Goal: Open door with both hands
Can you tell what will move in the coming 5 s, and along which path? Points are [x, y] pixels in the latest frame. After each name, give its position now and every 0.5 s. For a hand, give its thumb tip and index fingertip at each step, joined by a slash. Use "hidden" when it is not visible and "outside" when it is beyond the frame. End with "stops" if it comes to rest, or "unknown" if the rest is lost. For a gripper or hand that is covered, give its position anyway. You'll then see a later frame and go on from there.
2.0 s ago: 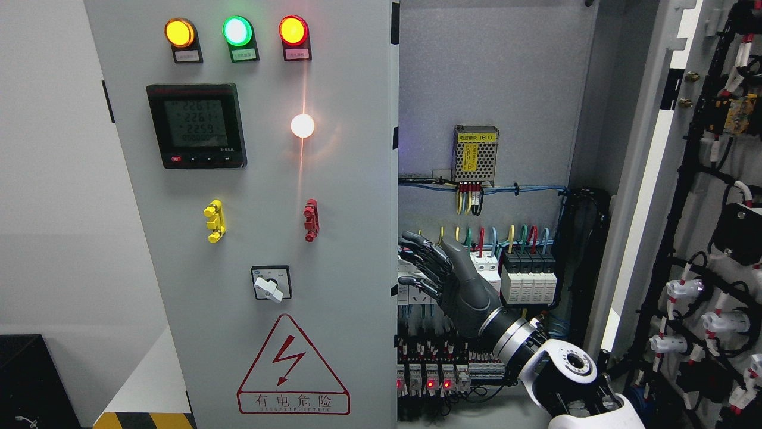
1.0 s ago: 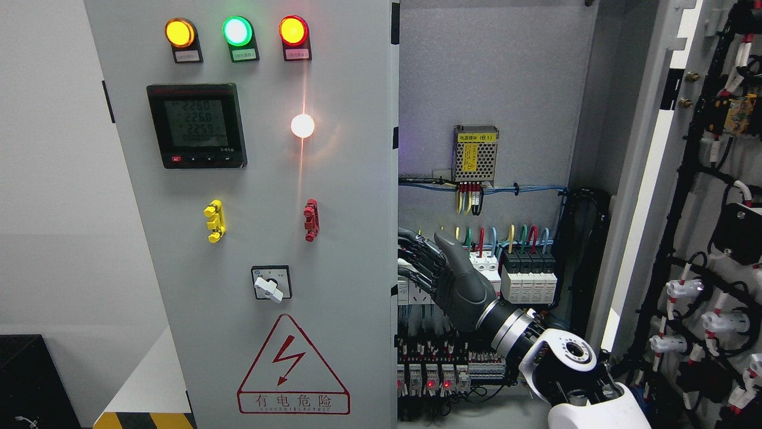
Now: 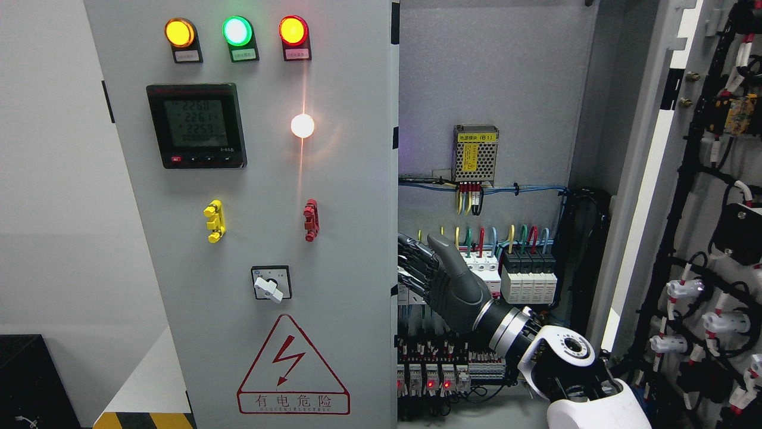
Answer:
grey cabinet door with meter, indicator lamps and warning sign: [262, 207] [262, 207] [262, 207] [261, 207] [260, 207] [259, 207] [243, 207] [201, 205] [159, 208] [145, 210] [141, 211]
right robot hand: [430, 235]/[381, 232] [429, 234]/[380, 232] [428, 233]/[380, 232] [428, 232]/[380, 231] [430, 232]/[382, 231] [432, 232]/[382, 231] [420, 243]/[366, 243] [418, 256]/[359, 257] [422, 281]/[361, 280] [411, 328]/[345, 321] [381, 378]/[308, 369]

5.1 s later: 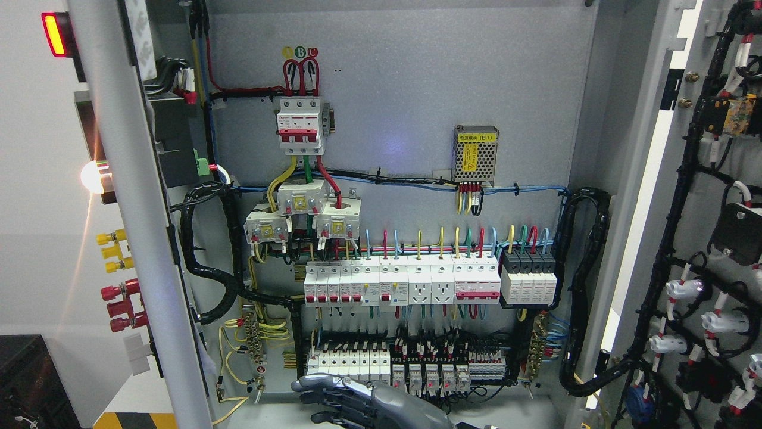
grey cabinet door with meter, indicator lamps and warning sign: [141, 211] [139, 211] [138, 211] [114, 211] [94, 212] [85, 214] [79, 217] [73, 220] stops
right robot hand: [374, 389]/[299, 380] outside outside outside outside outside outside outside outside outside [302, 419]/[231, 418]

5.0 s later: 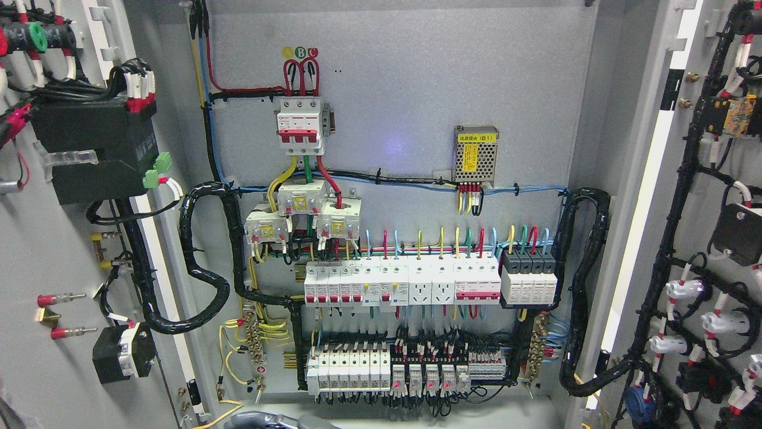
left robot hand: outside outside outside outside outside outside outside outside [255, 428]/[244, 421] [227, 428]/[216, 412] [203, 424]/[194, 409]
right robot hand: [302, 419]/[231, 418] [370, 409]/[306, 398] [427, 408]/[382, 387] [439, 411]/[422, 407] [470, 420]/[457, 419] [503, 426]/[490, 425] [537, 425]/[524, 424] [561, 423]/[556, 415] [583, 422]/[587, 406] [605, 416]/[611, 401] [621, 412]/[626, 397]

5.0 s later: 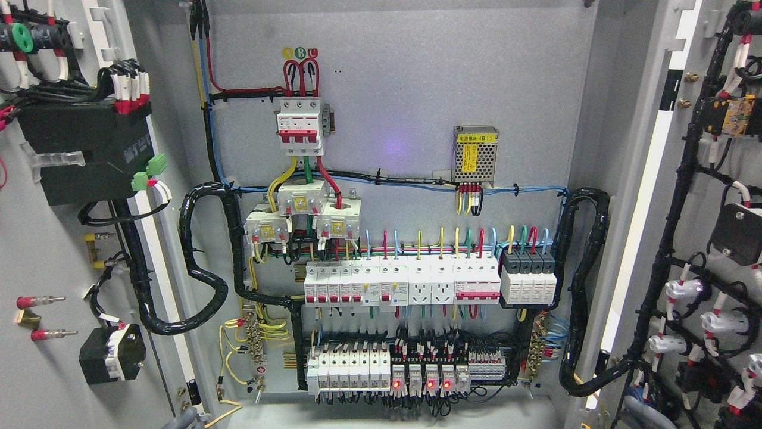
left robot hand: [202, 424]/[194, 409] [174, 425]/[166, 412] [141, 419]/[131, 405] [110, 417]/[99, 401] [80, 415]/[68, 399] [50, 417]/[38, 400] [42, 418]/[32, 405] [33, 420]/[25, 409] [20, 421]/[13, 409] [11, 422]/[4, 410] outside
right robot hand: [621, 412]/[626, 397] [640, 410]/[645, 393] [669, 408]/[676, 392] [699, 419]/[706, 405] [718, 428]/[725, 413] [738, 428]/[745, 425] outside outside outside outside outside

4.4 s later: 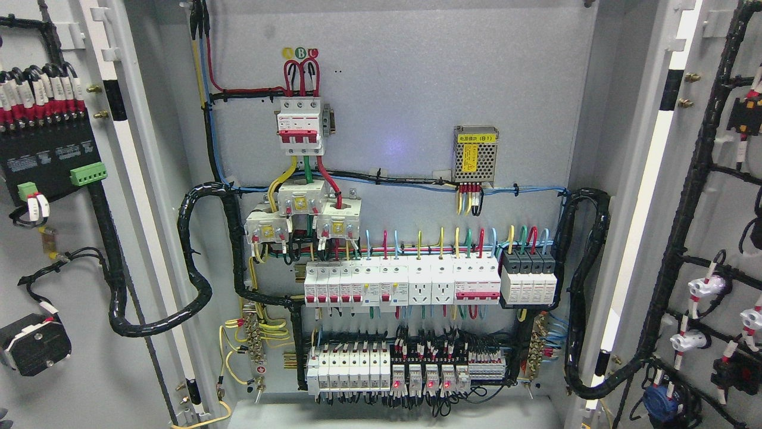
left robot hand: [11, 422]/[4, 410] outside outside outside outside [18, 403]/[7, 387] [62, 413]/[53, 397] [121, 426]/[110, 420] outside outside outside

